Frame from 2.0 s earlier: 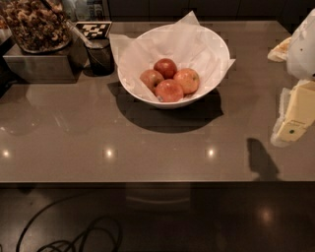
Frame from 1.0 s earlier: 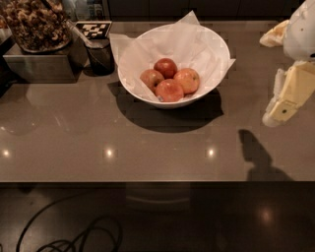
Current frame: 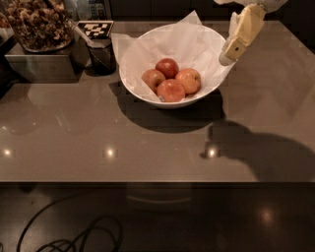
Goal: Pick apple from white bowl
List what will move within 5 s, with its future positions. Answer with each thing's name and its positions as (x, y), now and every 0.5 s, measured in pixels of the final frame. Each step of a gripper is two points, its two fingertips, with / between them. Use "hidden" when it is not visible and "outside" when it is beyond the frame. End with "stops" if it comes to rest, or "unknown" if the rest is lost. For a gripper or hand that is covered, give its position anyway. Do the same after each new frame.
dark red apple: (165, 69) (165, 69) (165, 69) (165, 69) (165, 69) (165, 69) (165, 69) (165, 69) (165, 69) (164, 71) (162, 74)
dull red apple: (152, 81) (152, 81) (152, 81) (152, 81) (152, 81) (152, 81) (152, 81) (152, 81) (152, 81) (154, 84) (157, 90)
red apple with sticker: (169, 92) (169, 92) (169, 92) (169, 92) (169, 92) (169, 92) (169, 92) (169, 92) (169, 92) (175, 94) (182, 96)
robot gripper: (223, 62)/(217, 1) (213, 52)/(209, 2) (205, 50)/(203, 5) (199, 57)/(196, 15) (193, 63)/(190, 26) (189, 70)/(185, 36) (188, 77)/(184, 45) (191, 82)/(187, 51) (194, 86)/(191, 57) (192, 89)/(189, 61) (190, 89)/(186, 62)

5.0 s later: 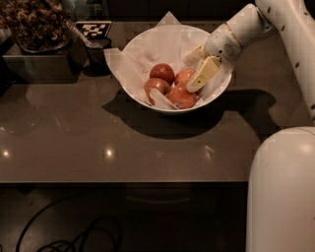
robot gripper: (190, 89)/(186, 62) (187, 88)/(180, 58) (185, 85)/(176, 51) (191, 76)/(175, 37) (195, 72)/(175, 30) (198, 80)/(175, 39) (199, 90)/(176, 50) (198, 92)/(174, 53) (196, 93)/(172, 55) (197, 95)/(174, 58) (198, 98)/(176, 62)

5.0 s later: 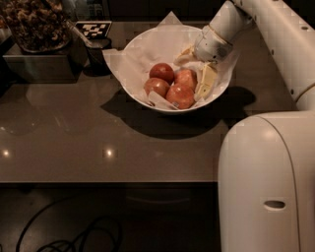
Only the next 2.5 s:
red-yellow apple: (187, 81) (186, 81) (186, 81) (187, 83) (189, 78) (192, 69)
robot gripper: (198, 98)/(176, 62) (198, 100)/(177, 66) (198, 101)/(178, 70) (194, 98)/(180, 73) (193, 92)/(182, 67) (194, 84)/(184, 59)

